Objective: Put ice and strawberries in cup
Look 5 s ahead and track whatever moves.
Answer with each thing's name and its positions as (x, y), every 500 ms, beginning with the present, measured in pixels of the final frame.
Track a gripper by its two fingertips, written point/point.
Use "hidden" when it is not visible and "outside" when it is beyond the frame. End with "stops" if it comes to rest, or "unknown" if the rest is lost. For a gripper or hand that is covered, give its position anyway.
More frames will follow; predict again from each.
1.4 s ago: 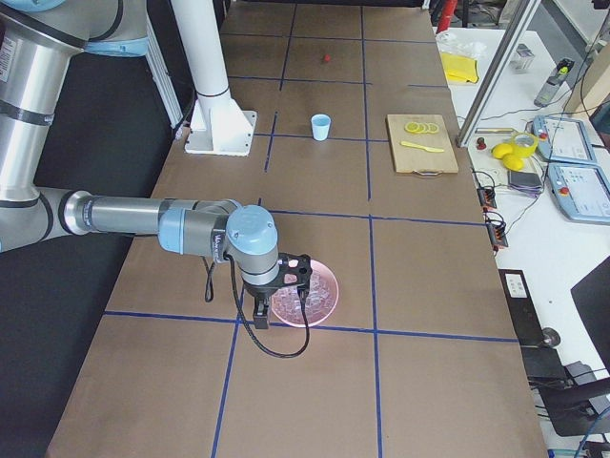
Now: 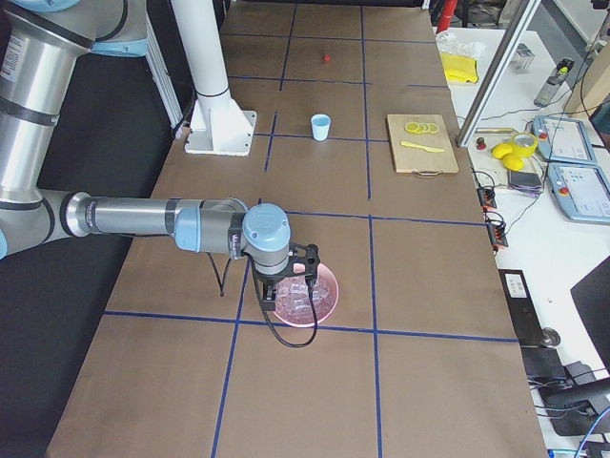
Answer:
clear ice cube: (295, 300) (295, 300) (295, 300) (295, 300) (295, 300) (295, 300) (295, 300) (295, 300) (296, 292) (300, 270) (311, 218)
robot's right gripper: (276, 268)/(273, 301) (285, 269)/(282, 298) (294, 262)/(291, 288) (296, 263)/(294, 288) (298, 268)/(296, 292) (296, 272)/(293, 296) (294, 274)/(292, 296) (293, 278)/(291, 294) (292, 283)/(292, 290) (296, 262)/(296, 270) (321, 192)/(320, 200)

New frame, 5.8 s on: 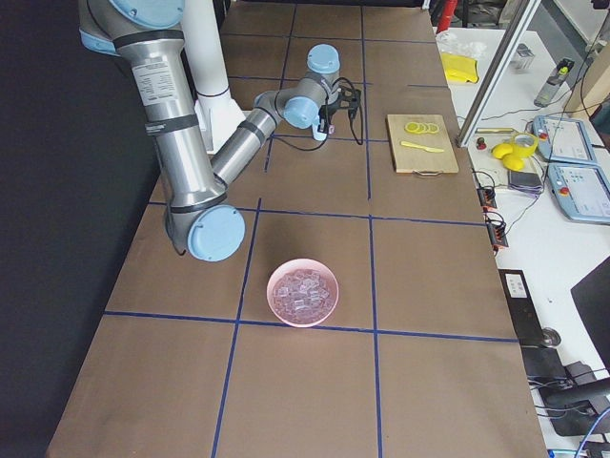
clear ice cube: (324, 132) (321, 128) (319, 124) (316, 120) hidden hidden hidden hidden hidden hidden hidden
robot's right gripper: (327, 114)/(325, 119) (326, 106)/(324, 111) (323, 112)/(322, 116) (321, 113)/(318, 121) (322, 109)/(317, 123) (333, 106)/(327, 121) (345, 134)/(340, 154) (328, 196)/(332, 219) (311, 253)/(323, 276) (302, 278)/(315, 303) (298, 284)/(311, 308)

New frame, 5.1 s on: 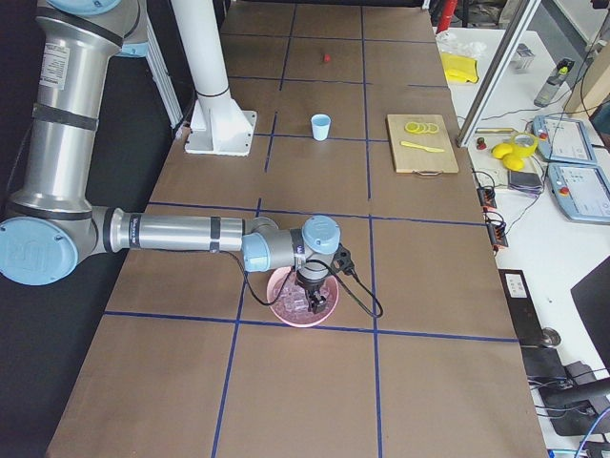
clear ice cube: (310, 312) (310, 312) (310, 312) (310, 297) (311, 266) (314, 225) (326, 156) (323, 136) (320, 116) hidden hidden
robot's right gripper: (298, 285)/(310, 308) (295, 290)/(306, 313) (294, 294)/(304, 315) (298, 295)/(302, 302) (299, 267)/(303, 274) (312, 204)/(314, 211) (324, 140)/(324, 145) (324, 110)/(323, 114) (322, 109)/(321, 113) (322, 110)/(320, 119) (332, 112)/(329, 124)

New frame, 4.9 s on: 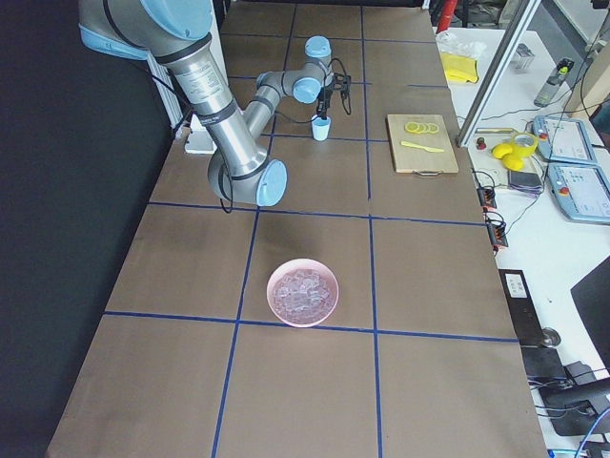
clear ice cube: (316, 305) (316, 305) (316, 305) (316, 305) hidden hidden hidden hidden (319, 295) (325, 271) (331, 246)
robot's right gripper: (329, 110)/(326, 121) (344, 141)/(342, 155) (334, 203)/(334, 220) (314, 256)/(315, 277) (316, 281)/(317, 305) (319, 281)/(319, 305) (316, 283)/(316, 306) (315, 288)/(315, 305) (316, 292)/(316, 298) (319, 282)/(320, 289) (337, 228)/(337, 235)

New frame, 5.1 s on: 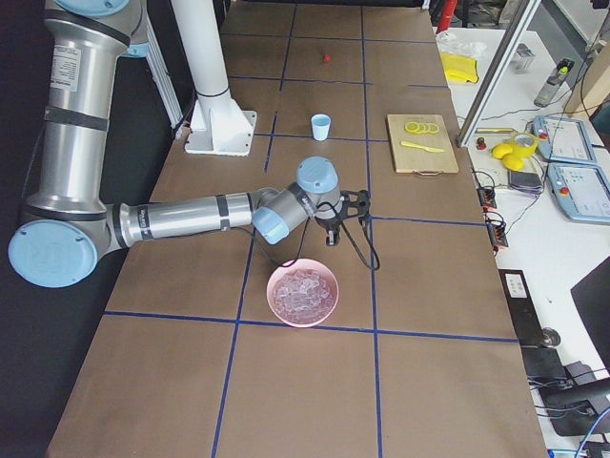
clear ice cube: (332, 243) (326, 193) (321, 142) (318, 115) hidden hidden hidden hidden hidden hidden hidden
robot's left gripper: outside outside outside outside outside outside outside (325, 5)/(324, 10) (328, 28)/(327, 36) (330, 51)/(330, 59) (327, 54)/(326, 62)
robot's right gripper: (340, 219)/(340, 225) (346, 151)/(345, 156) (330, 116)/(327, 121) (323, 108)/(321, 112) (322, 112)/(320, 116) (323, 109)/(319, 118) (335, 104)/(328, 117) (348, 114)/(338, 136) (350, 129)/(341, 152) stops

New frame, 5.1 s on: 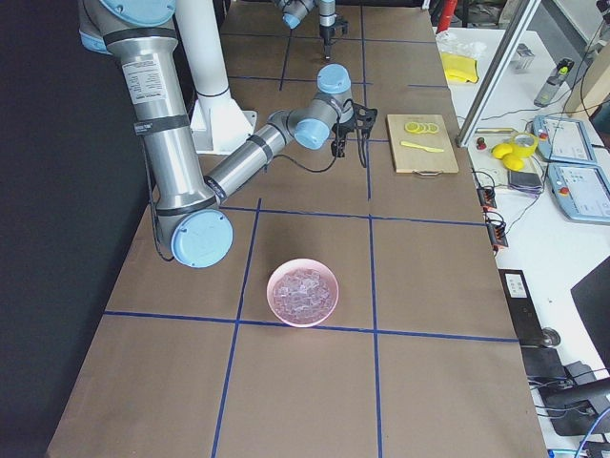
robot's left gripper: (326, 54)/(326, 62) (326, 58)/(326, 61) (324, 70)/(324, 71) (317, 97)/(317, 98) (318, 113)/(318, 114) (323, 114)/(323, 115) (324, 113)/(326, 114) (329, 107)/(332, 109) (349, 74)/(352, 76) (361, 31)/(360, 32) outside
robot's right gripper: (350, 133)/(342, 155) (351, 132)/(342, 155) (350, 133)/(342, 155) (350, 133)/(342, 156) (350, 132)/(342, 155) (350, 131)/(341, 153) (350, 130)/(341, 153) (353, 132)/(344, 155) (363, 153)/(355, 179) (369, 185)/(366, 213) (370, 228)/(374, 260)

